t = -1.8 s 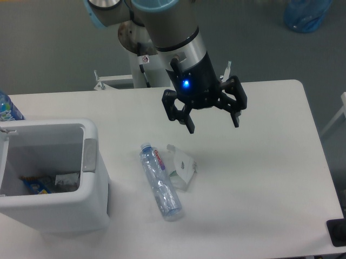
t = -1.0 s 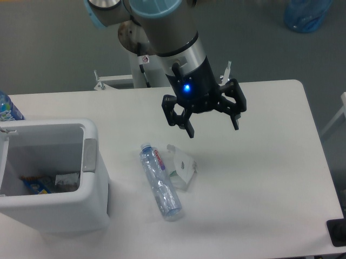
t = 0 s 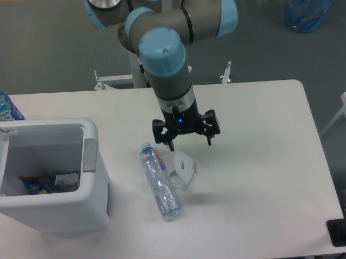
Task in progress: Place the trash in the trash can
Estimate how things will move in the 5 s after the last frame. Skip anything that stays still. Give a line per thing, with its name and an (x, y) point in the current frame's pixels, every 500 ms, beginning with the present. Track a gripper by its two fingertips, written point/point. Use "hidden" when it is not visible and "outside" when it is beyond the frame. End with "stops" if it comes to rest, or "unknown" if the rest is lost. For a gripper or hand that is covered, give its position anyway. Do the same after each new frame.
crumpled white plastic wrapper: (182, 168) (182, 168) (182, 168) (182, 168) (182, 168) (182, 168) (183, 166) (193, 163) (204, 155) (200, 141) (153, 132)
gripper: (207, 143)/(173, 149) (202, 154)/(170, 157) (197, 159)/(167, 162) (195, 163)/(165, 165) (188, 167)/(170, 168) (184, 165)/(180, 166) (192, 160)/(189, 160) (201, 151)/(198, 151) (224, 148)/(220, 149) (218, 132)/(214, 132) (171, 122)/(167, 122)

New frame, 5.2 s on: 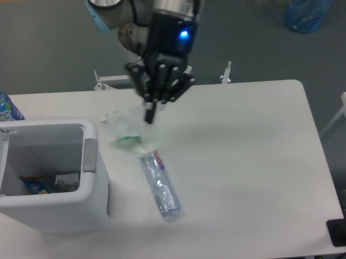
crumpled white plastic wrapper: (133, 131) (65, 146) (37, 154) (69, 180) stops
gripper: (152, 123)/(147, 122) (91, 136)/(85, 135) (57, 144)/(44, 141) (80, 143)/(33, 130) (143, 149)/(99, 146) (186, 152)/(146, 153) (200, 163)/(164, 169) (202, 181)/(168, 188) (192, 198)/(161, 204) (186, 205)/(156, 212) (186, 205)/(157, 212)

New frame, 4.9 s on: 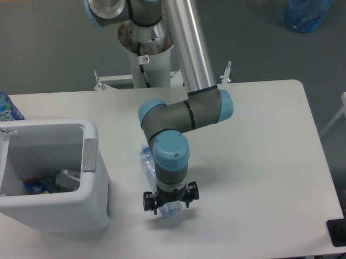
clear plastic bottle: (161, 183) (161, 183) (161, 183) (161, 183) (161, 183) (164, 182) (174, 180) (194, 185) (199, 178) (158, 164) (106, 161)
gripper: (187, 205)/(158, 212) (184, 207)/(155, 214) (184, 208)/(156, 214) (181, 208)/(159, 213) (181, 210)/(161, 214) (181, 210)/(163, 214) (193, 207)/(174, 210) (220, 214)/(197, 219) (234, 201)/(206, 207) (191, 182)/(161, 186) (128, 182)/(94, 182)

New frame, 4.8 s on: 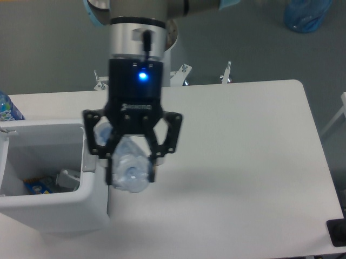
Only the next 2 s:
clear plastic bottle: (122, 157) (72, 169) (44, 173) (41, 181) (38, 188)
gripper: (151, 179)/(118, 181) (86, 190)/(50, 189) (53, 209)/(17, 206) (67, 207)/(12, 200) (145, 186)/(92, 189)

